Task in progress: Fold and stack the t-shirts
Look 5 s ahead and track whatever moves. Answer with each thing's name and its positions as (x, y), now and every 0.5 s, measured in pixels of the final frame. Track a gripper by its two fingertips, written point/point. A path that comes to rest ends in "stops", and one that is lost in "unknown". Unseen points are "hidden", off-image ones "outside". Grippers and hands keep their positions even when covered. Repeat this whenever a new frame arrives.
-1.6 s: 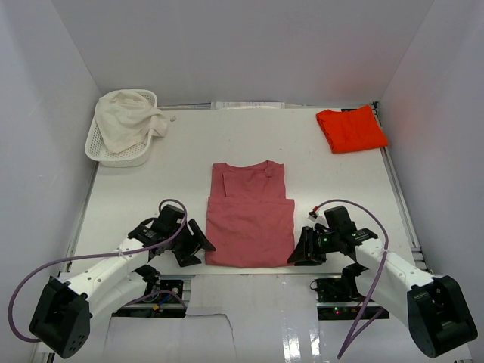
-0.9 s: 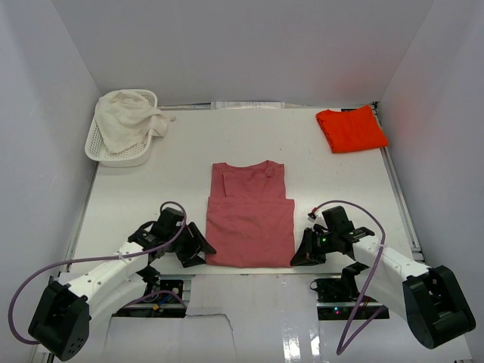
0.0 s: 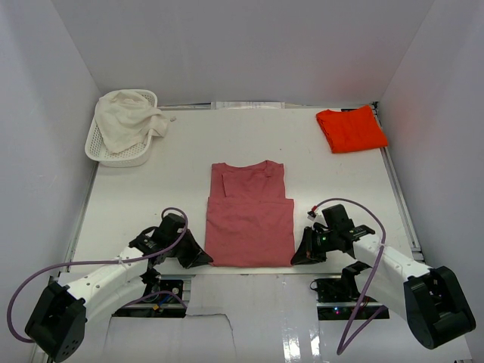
pink t-shirt: (250, 216) (249, 213) (248, 209) (248, 197) (245, 185) (248, 176) (251, 170) (250, 190) (250, 212) (250, 212) (248, 206)
robot's left gripper: (211, 261)/(211, 261) (207, 253)/(207, 253) (210, 242)/(210, 242) (212, 207)/(212, 207) (210, 169)/(210, 169) (221, 142)/(221, 142) (215, 172)/(215, 172) (208, 215)/(208, 215) (213, 256)/(213, 256) (214, 256)/(214, 256) (216, 253)/(216, 253)
robot's right gripper: (291, 261)/(291, 261) (289, 249)/(289, 249) (288, 245)/(288, 245) (283, 212)/(283, 212) (283, 182)/(283, 182) (284, 165)/(284, 165) (284, 184)/(284, 184) (282, 231)/(282, 231) (290, 258)/(290, 258) (293, 251)/(293, 251) (294, 242)/(294, 242)

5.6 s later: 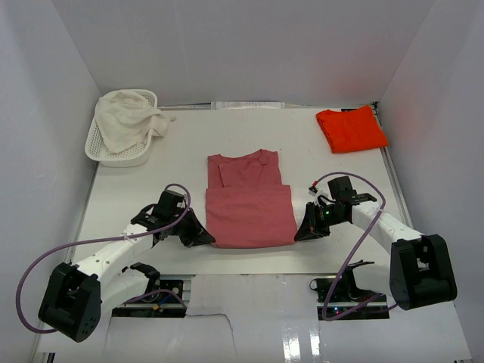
pink t-shirt: (248, 202) (247, 193) (247, 184) (245, 179) (241, 174) (240, 171) (242, 163) (243, 157) stops
robot's left gripper: (214, 241)/(214, 241) (214, 229)/(214, 229) (211, 196)/(211, 196) (209, 182)/(209, 182) (203, 162)/(203, 162) (208, 152)/(208, 152) (208, 146)/(208, 146) (208, 143)/(208, 143) (206, 147)/(210, 135) (199, 136)/(206, 126) (226, 134)/(226, 134)
robot's right gripper: (295, 238)/(295, 238) (294, 210)/(294, 210) (290, 183)/(290, 183) (285, 166)/(285, 166) (279, 156)/(279, 156) (275, 153)/(275, 153) (278, 141)/(278, 141) (280, 135)/(280, 135) (276, 140)/(279, 142) (278, 127)/(286, 129) (257, 141)/(257, 141)

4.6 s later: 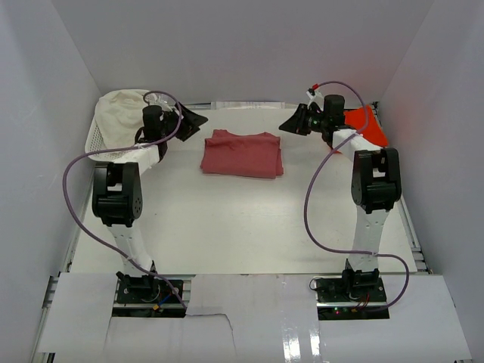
pink t-shirt: (243, 155) (243, 155) (243, 155) (243, 164) (243, 174) (254, 212) (261, 238) stops
robot's left gripper: (200, 129)/(207, 120) (229, 141)/(229, 141) (234, 139)/(234, 139) (233, 134)/(233, 134) (227, 147)/(227, 147) (219, 193)/(219, 193) (212, 201)/(214, 201) (206, 202)/(220, 201) (212, 232)/(228, 233) (208, 226)/(225, 227) (207, 227)/(221, 227)
robot's right gripper: (279, 127)/(281, 128) (255, 145)/(255, 145) (245, 160)/(245, 160) (243, 170)/(243, 170) (245, 176)/(245, 176) (261, 232)/(261, 232) (258, 240)/(262, 239) (279, 212)/(291, 208) (296, 224)/(310, 220) (296, 221)/(301, 220) (294, 221)/(294, 221)

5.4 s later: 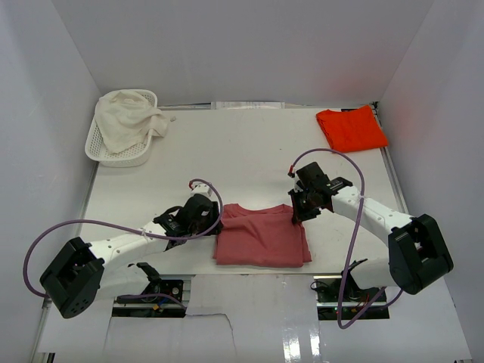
pink t-shirt: (261, 238) (261, 238) (261, 237) (261, 237) (261, 237) (261, 235) (261, 224) (261, 213) (260, 201) (259, 195) (257, 178)
robot's left gripper: (210, 225)/(222, 226) (221, 225)/(226, 226) (225, 227)/(225, 227) (228, 216)/(228, 216) (221, 218)/(221, 218) (219, 214)/(219, 214) (217, 204)/(217, 204) (223, 189)/(223, 189) (219, 184)/(219, 184) (217, 178)/(217, 178) (216, 170)/(216, 170)
robot's right gripper: (294, 221)/(294, 221) (295, 221)/(295, 221) (295, 220)/(295, 220) (296, 219)/(296, 219) (303, 216)/(303, 216) (304, 217)/(304, 217) (304, 206)/(304, 206) (302, 199)/(302, 199) (298, 182)/(298, 182) (296, 172)/(296, 172) (287, 146)/(287, 146)

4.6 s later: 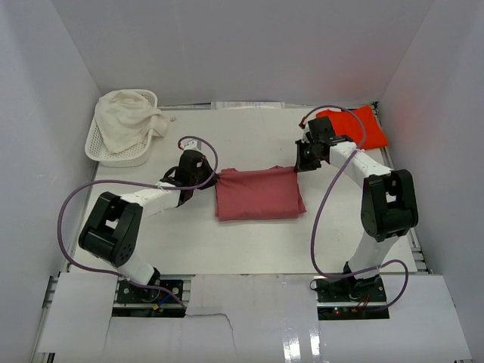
pink t-shirt: (259, 194) (256, 175) (254, 172) stops
robot's left gripper: (217, 177)/(217, 177) (215, 169)/(215, 169) (205, 161)/(219, 154) (211, 140)/(224, 136) (239, 160)/(245, 157) (240, 157)/(246, 155) (235, 161)/(242, 159) (234, 161)/(241, 158) (234, 160)/(240, 158) (229, 147)/(236, 143) (217, 153)/(224, 149)
robot's right gripper: (296, 170)/(296, 170) (283, 147)/(283, 147) (282, 152)/(286, 151) (283, 146)/(283, 146) (262, 174)/(262, 174) (262, 191)/(262, 191) (264, 190)/(264, 190) (243, 183)/(243, 183) (239, 188)/(239, 188) (246, 153)/(250, 157) (273, 151)/(288, 151)

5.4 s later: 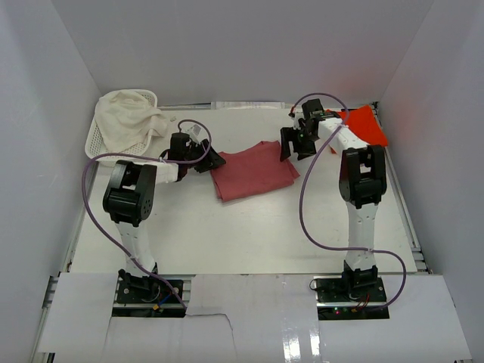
pink t-shirt: (253, 171) (253, 171) (252, 172) (257, 167) (281, 149) (309, 131) (336, 115) (348, 111) (351, 113) (352, 121) (352, 122)
robot's left gripper: (218, 165)/(225, 161) (217, 165)/(225, 162) (218, 165)/(225, 161) (218, 165)/(226, 161) (206, 160)/(216, 156) (206, 184)/(215, 180) (207, 182)/(216, 177) (207, 184)/(216, 179) stops
robot's right gripper: (282, 160)/(297, 159) (280, 162)/(294, 162) (275, 168)/(282, 168) (280, 166)/(280, 166) (304, 142)/(304, 142) (325, 126)/(325, 126) (360, 109)/(360, 109) (371, 97)/(371, 97) (377, 104)/(377, 104) (374, 116)/(387, 115) (355, 104)/(367, 102)

